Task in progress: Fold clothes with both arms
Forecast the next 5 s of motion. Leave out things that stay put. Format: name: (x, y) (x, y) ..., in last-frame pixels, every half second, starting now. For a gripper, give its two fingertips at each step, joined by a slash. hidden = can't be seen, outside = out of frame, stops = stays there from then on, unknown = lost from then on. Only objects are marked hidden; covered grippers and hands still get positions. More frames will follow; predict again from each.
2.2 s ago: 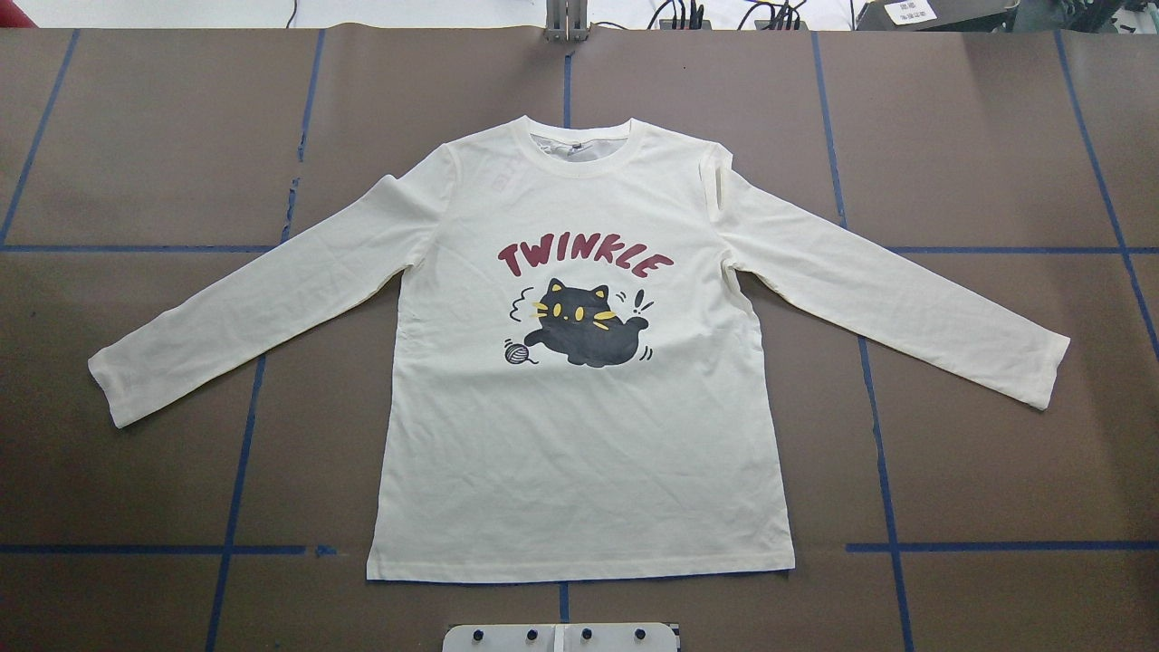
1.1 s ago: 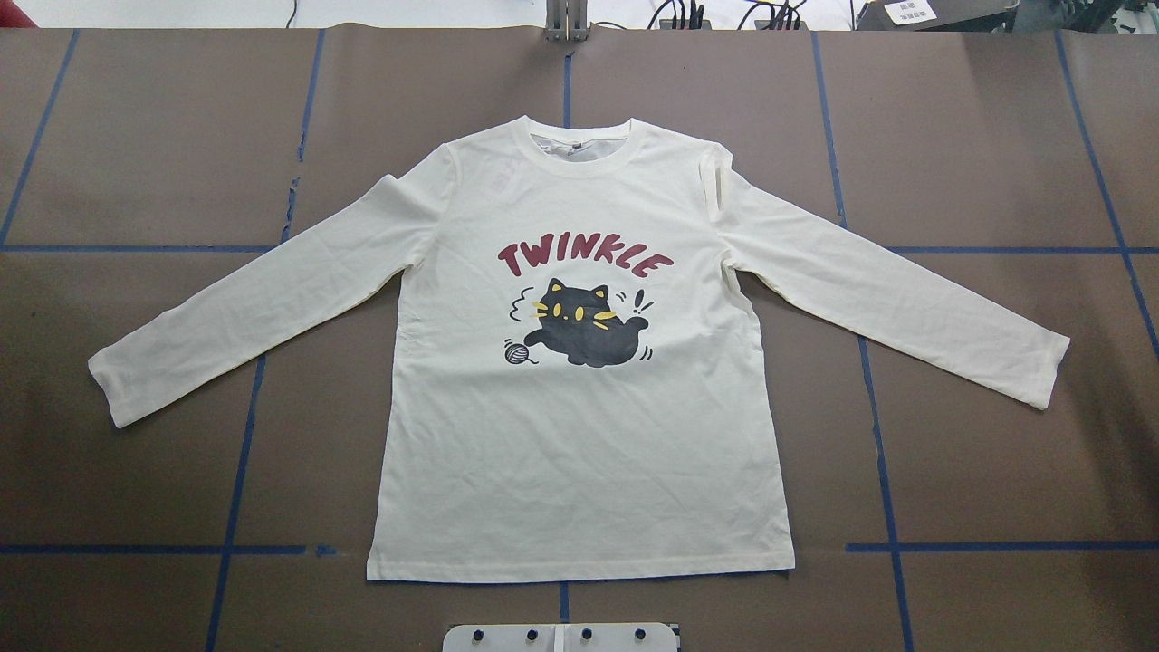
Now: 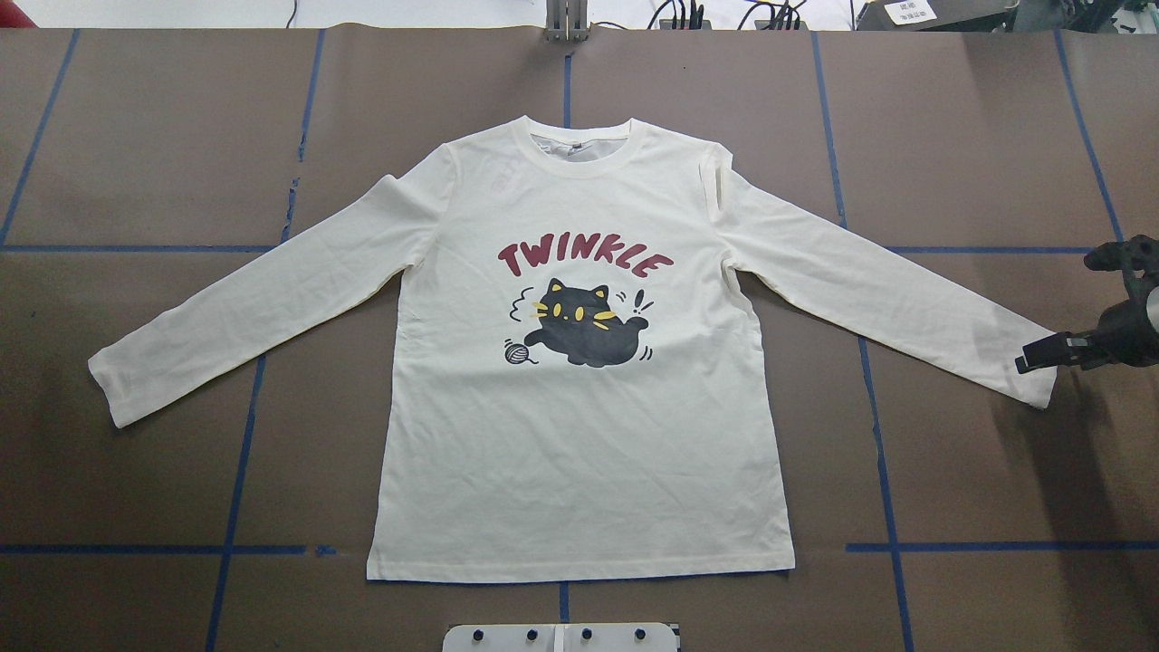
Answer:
white long-sleeve cat shirt: (579, 351) (579, 351) (579, 351) (573, 351) (564, 351) (549, 348) (541, 350) stops
robot's left gripper: outside outside outside outside outside outside outside outside outside outside/(12, 221) (34, 303)/(98, 288)
robot's right gripper: (1021, 366)/(1080, 362) (1022, 372)/(1071, 369) (1034, 371)/(1041, 370) (1001, 339)/(1003, 339) (865, 225)/(867, 225) (645, 90)/(647, 90) (468, 128)/(470, 129) (395, 208)/(428, 207) (373, 212)/(447, 220) (498, 197)/(571, 203) (714, 188)/(783, 186)

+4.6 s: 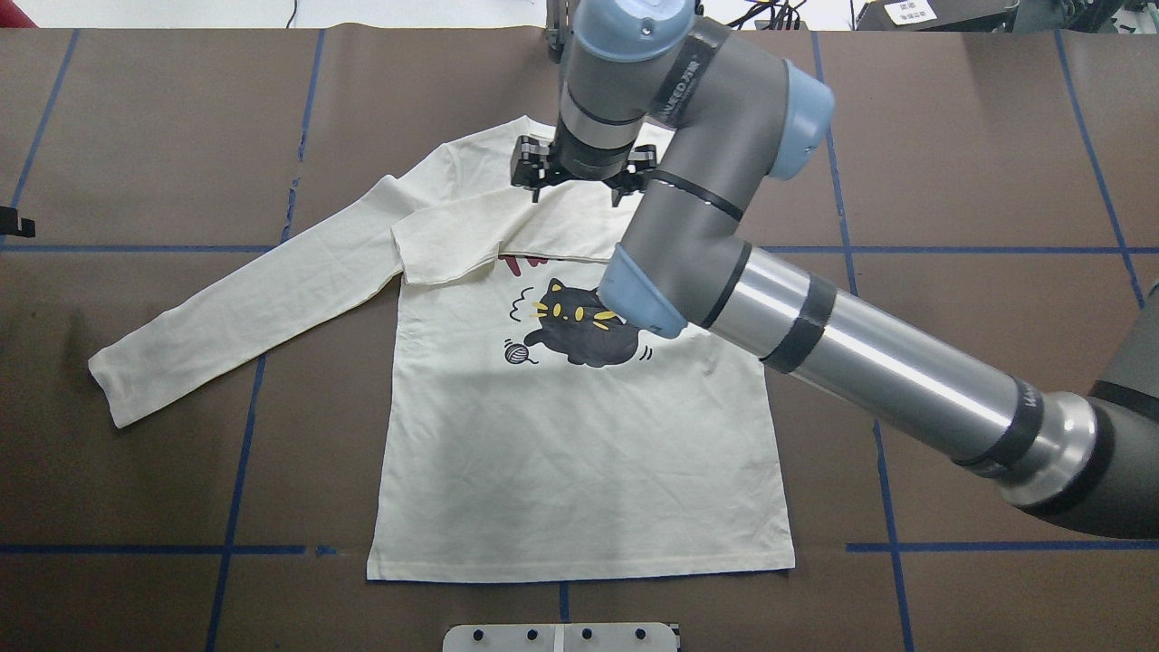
white long-sleeve cat shirt: (540, 355) (540, 355) (540, 355) (540, 355) (540, 355) (541, 355) (549, 355) (561, 355) (573, 355) stops
robot's left gripper: outside/(30, 233) (56, 320)/(120, 302) (95, 368)/(160, 345) (88, 382)/(152, 360) (101, 381)/(145, 366) (132, 371)/(134, 370) (176, 356)/(176, 356) (312, 263)/(313, 263) (509, 160)/(510, 159) (668, 191)/(675, 186) (650, 232)/(703, 207)
robot's right gripper: (539, 196)/(612, 200) (752, 188)/(821, 185) (842, 200)/(912, 196) (845, 203)/(914, 200) (843, 203)/(912, 201) (841, 204)/(911, 201) (852, 212)/(921, 209) (916, 250)/(985, 245) (944, 265)/(1014, 259) (942, 262)/(1012, 257) (932, 255)/(1002, 250)

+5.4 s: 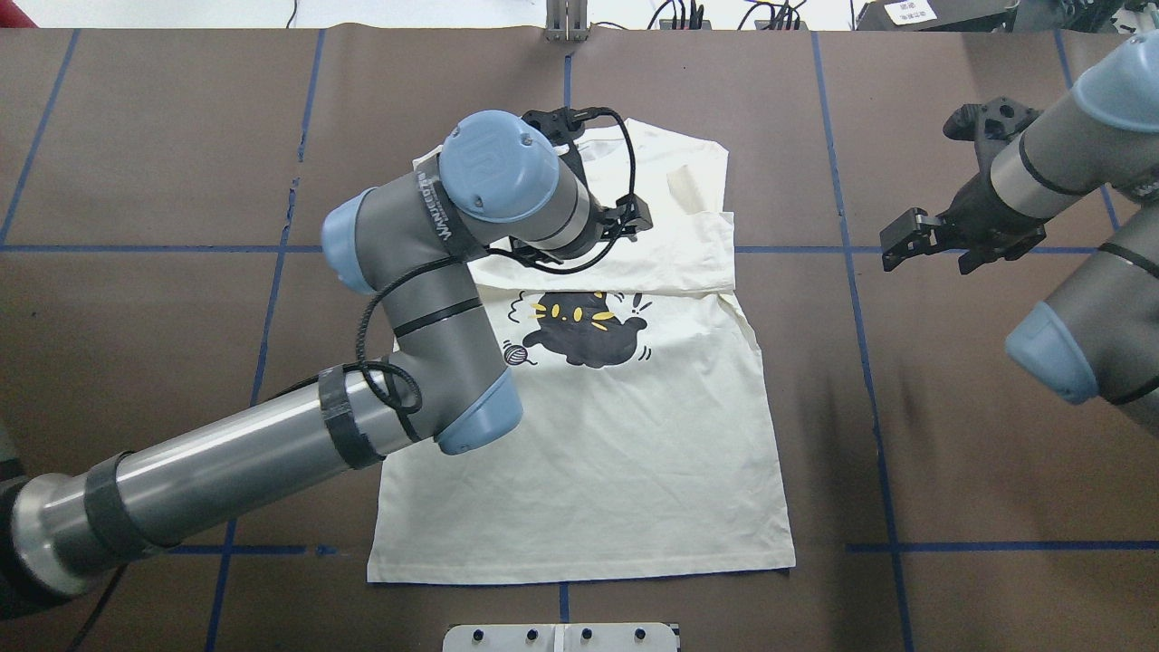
robot's left gripper: (562, 255)/(629, 236) (411, 302)/(484, 299) (356, 325)/(430, 327) (361, 325)/(436, 327) (370, 323)/(444, 326) (374, 322)/(448, 325) (376, 321)/(450, 324) (376, 322)/(451, 324) (372, 380)/(445, 373) (379, 524)/(445, 502) (361, 563)/(421, 540)
robot's right gripper: (888, 266)/(959, 268) (791, 378)/(861, 389) (736, 490)/(807, 498) (731, 523)/(802, 529) (742, 528)/(813, 535) (750, 535)/(818, 542) (769, 547)/(796, 550) (773, 548)/(781, 549) (769, 537)/(771, 537) (739, 524)/(741, 524) (725, 518)/(727, 518)

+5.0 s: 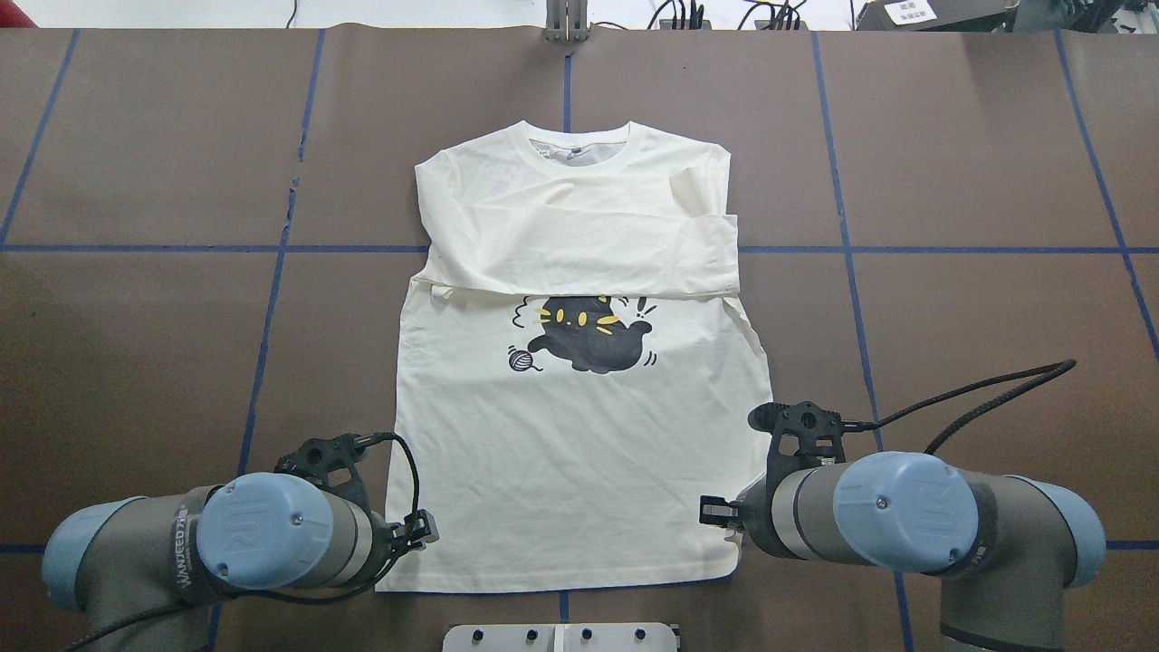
white long-sleeve cat shirt: (578, 366) (578, 366) (576, 368) (573, 372) (568, 386) (565, 432) (564, 429) (562, 384) (557, 347) (546, 327) (540, 311)
robot's left gripper: (361, 564)/(421, 540) (360, 577)/(413, 556) (368, 576)/(404, 561) (388, 571)/(391, 570) (378, 580)/(380, 579) outside outside (347, 508)/(350, 508) (337, 392)/(340, 391) (336, 283)/(339, 282) (332, 245)/(334, 244)
robot's right gripper: (725, 518)/(727, 518) (723, 510)/(726, 510) (723, 505)/(725, 505) (723, 503)/(726, 503) (731, 512)/(734, 512) (798, 574)/(800, 575) (797, 577)/(799, 578) (752, 412)/(754, 412) (763, 295)/(765, 296) (728, 224)/(730, 225) (714, 178)/(716, 179)

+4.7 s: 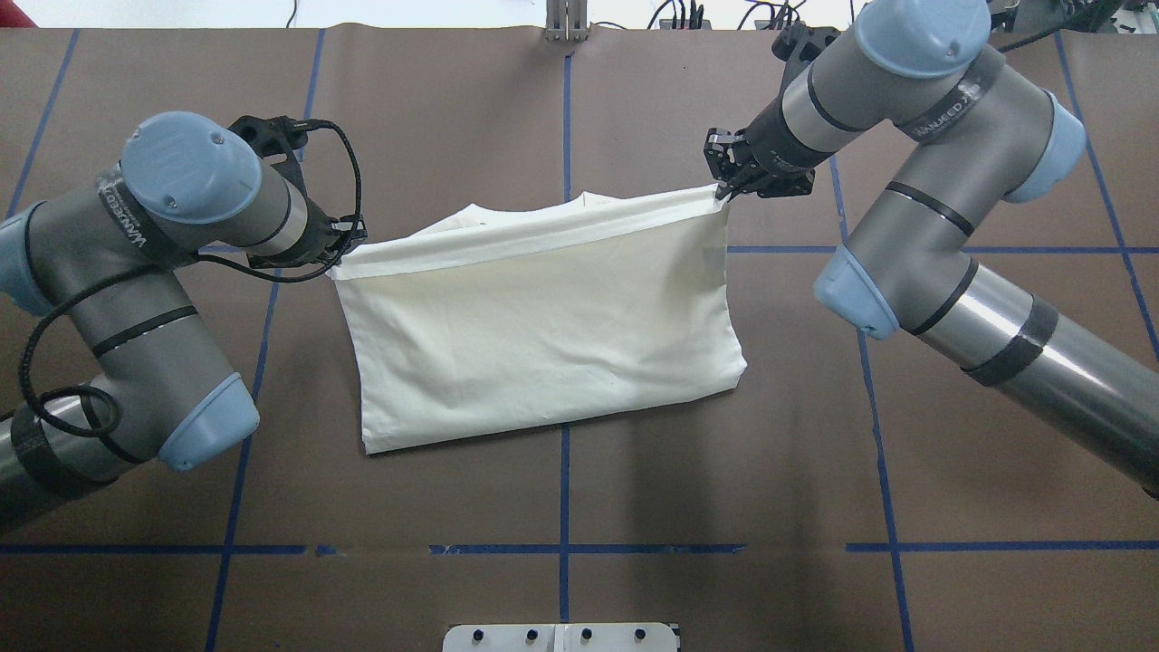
white long-sleeve cat shirt: (541, 319) (540, 307) (544, 312) (545, 315) (545, 315) (545, 315) (545, 315) (561, 327) (593, 351) (650, 416) (665, 440)
robot's left gripper: (333, 258)/(335, 258) (341, 238)/(343, 237) (359, 231)/(364, 230) (336, 238)/(384, 225) (330, 234)/(398, 216) (335, 239)/(402, 220) (332, 241)/(400, 222) (331, 249)/(399, 230) (333, 250)/(400, 233) (340, 257)/(407, 240) (366, 291)/(433, 274)
robot's right gripper: (721, 194)/(723, 194) (705, 174)/(707, 175) (696, 188)/(700, 189) (689, 200)/(724, 212) (712, 302)/(777, 317) (715, 354)/(779, 364) (701, 351)/(753, 358) (715, 353)/(717, 353) (752, 395)/(753, 395) (806, 566)/(809, 566) (766, 595)/(815, 598)

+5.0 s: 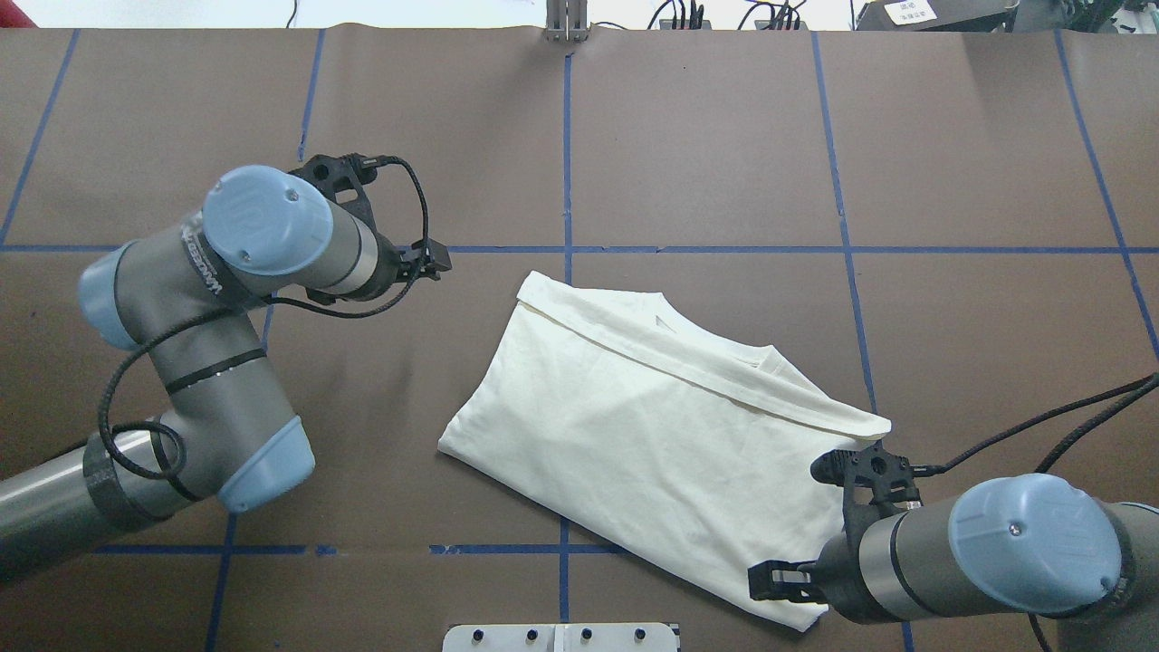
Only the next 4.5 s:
white long-sleeve cat shirt: (665, 440) (665, 440) (665, 440) (665, 440) (650, 434) (587, 404) (561, 359) (549, 337) stops
robot's left gripper: (367, 293)/(434, 275) (426, 417)/(489, 388) (427, 440)/(481, 413) (455, 433)/(463, 428) (449, 408)/(450, 408) (405, 291)/(406, 291) (463, 184)/(464, 184) (451, 151)/(471, 143) (380, 158)/(442, 147) (335, 193)/(407, 182)
robot's right gripper: (764, 593)/(814, 596) (707, 479)/(779, 488) (695, 450)/(766, 461) (697, 437)/(769, 449) (701, 430)/(772, 444) (704, 425)/(776, 439) (710, 411)/(780, 426) (707, 410)/(777, 425) (668, 404)/(739, 415) (616, 424)/(689, 422)

